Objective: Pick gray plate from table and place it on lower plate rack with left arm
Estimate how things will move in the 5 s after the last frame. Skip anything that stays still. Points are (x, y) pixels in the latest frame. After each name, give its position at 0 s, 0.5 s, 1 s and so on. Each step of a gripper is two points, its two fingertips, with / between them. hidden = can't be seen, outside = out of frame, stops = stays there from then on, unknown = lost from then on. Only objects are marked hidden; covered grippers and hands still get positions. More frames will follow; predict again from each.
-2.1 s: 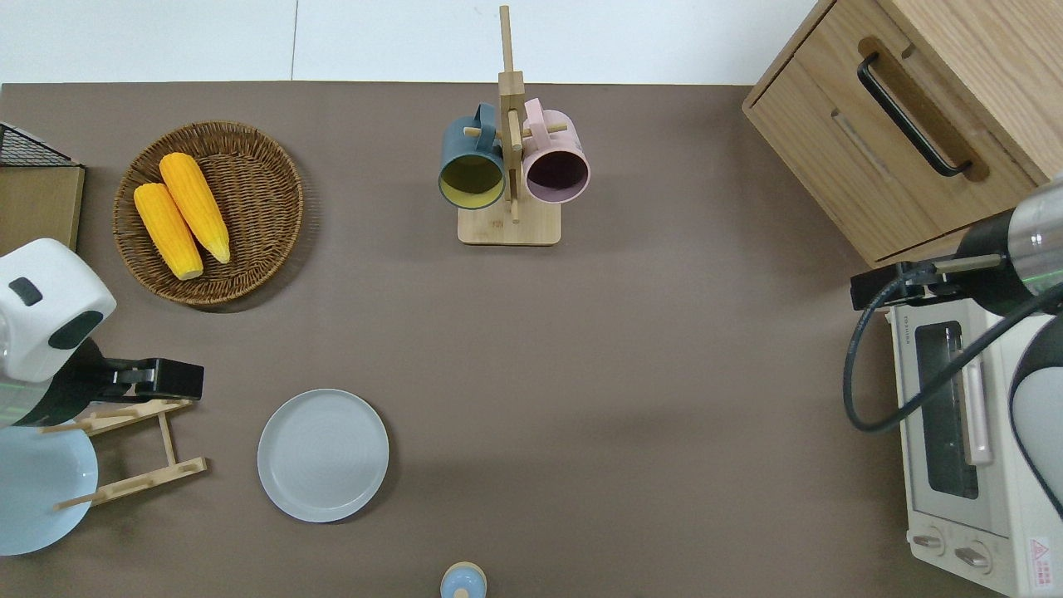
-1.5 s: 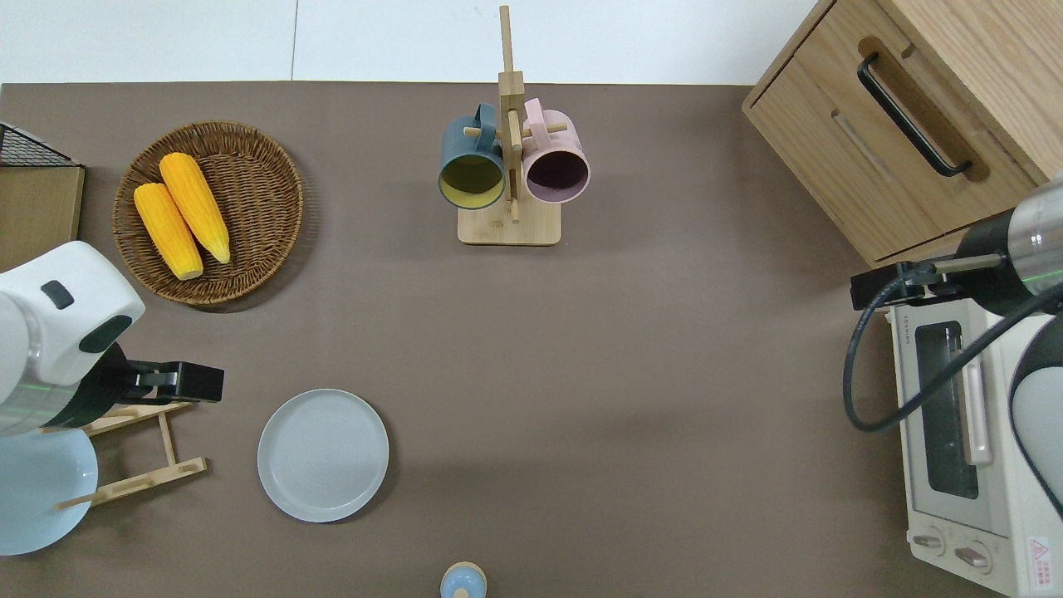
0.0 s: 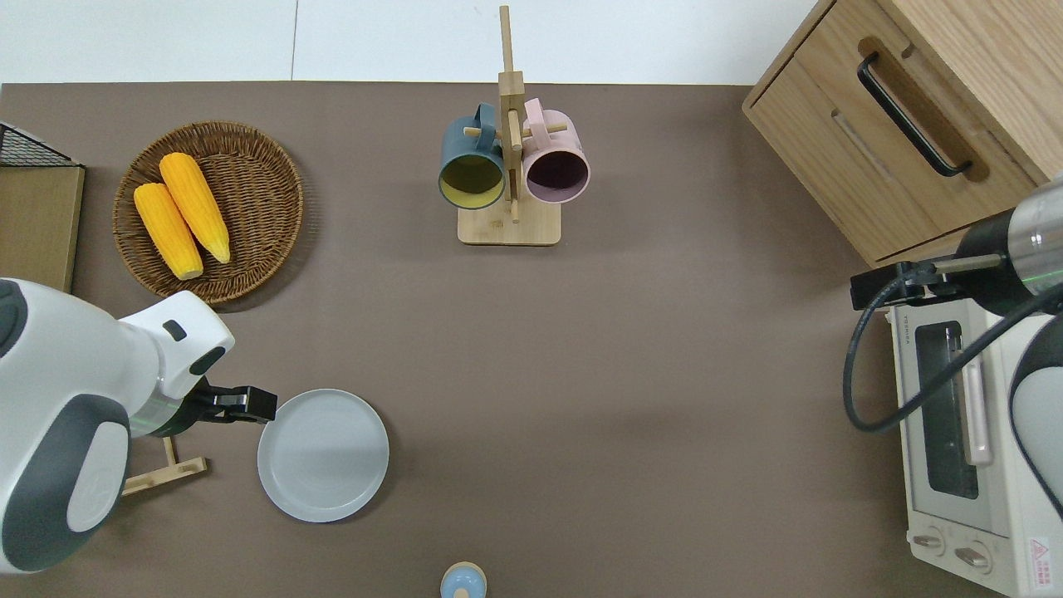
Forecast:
gray plate: (324, 455) (324, 455) (324, 455) (324, 455) (324, 455) (325, 455) (330, 453) (343, 448) (341, 445) (325, 444) (286, 460)
robot's left gripper: (261, 417)/(184, 418) (281, 427)/(210, 428) (295, 436)/(228, 437) (304, 437)/(240, 438) (313, 435)/(253, 435) (317, 435)/(257, 436) (304, 435)/(274, 435) (291, 435)/(287, 435) (290, 435)/(287, 435) (261, 441)/(260, 441) (212, 464)/(212, 464)

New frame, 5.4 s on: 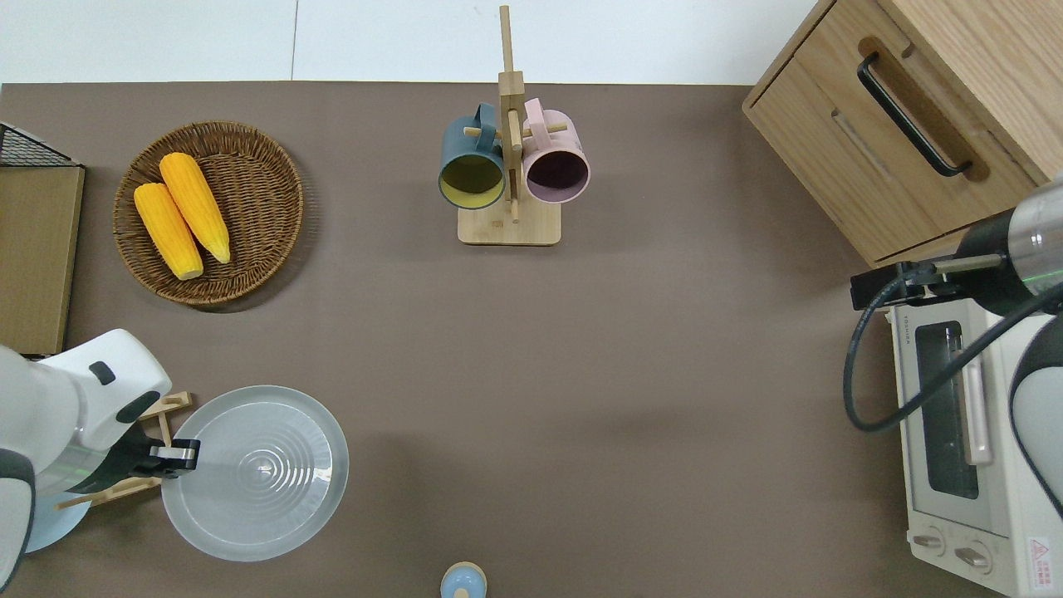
gray plate: (256, 473) (196, 458) hidden hidden (108, 455) (107, 450) (105, 441) (105, 435) (112, 435) stops
robot's left gripper: (175, 472)/(175, 472) (107, 459)/(106, 459) (32, 467)/(31, 467) (25, 489)/(24, 490) (29, 499)/(28, 499) (32, 496)/(31, 497) (33, 483)/(32, 484) (29, 470)/(28, 470) (41, 469)/(40, 469) (50, 471)/(43, 473) (83, 462)/(16, 482)

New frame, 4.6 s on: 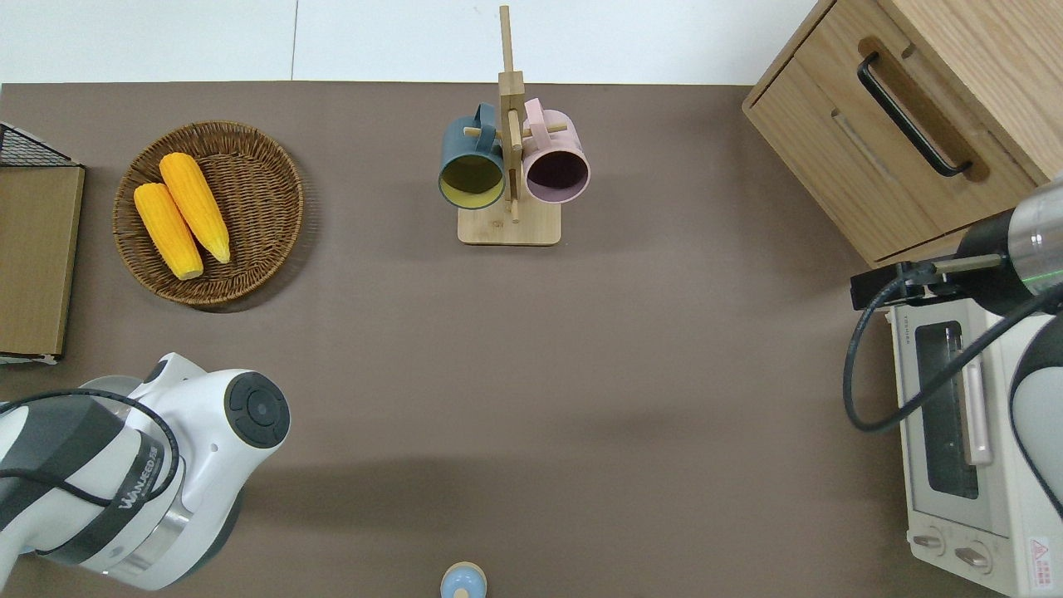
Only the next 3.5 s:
robot's left gripper: (52, 471)/(42, 474) (90, 460)/(10, 483) (97, 449)/(7, 476) (167, 409)/(74, 443) (238, 385)/(147, 412) (283, 386)/(197, 397) (277, 372)/(194, 376) (280, 372)/(195, 376)

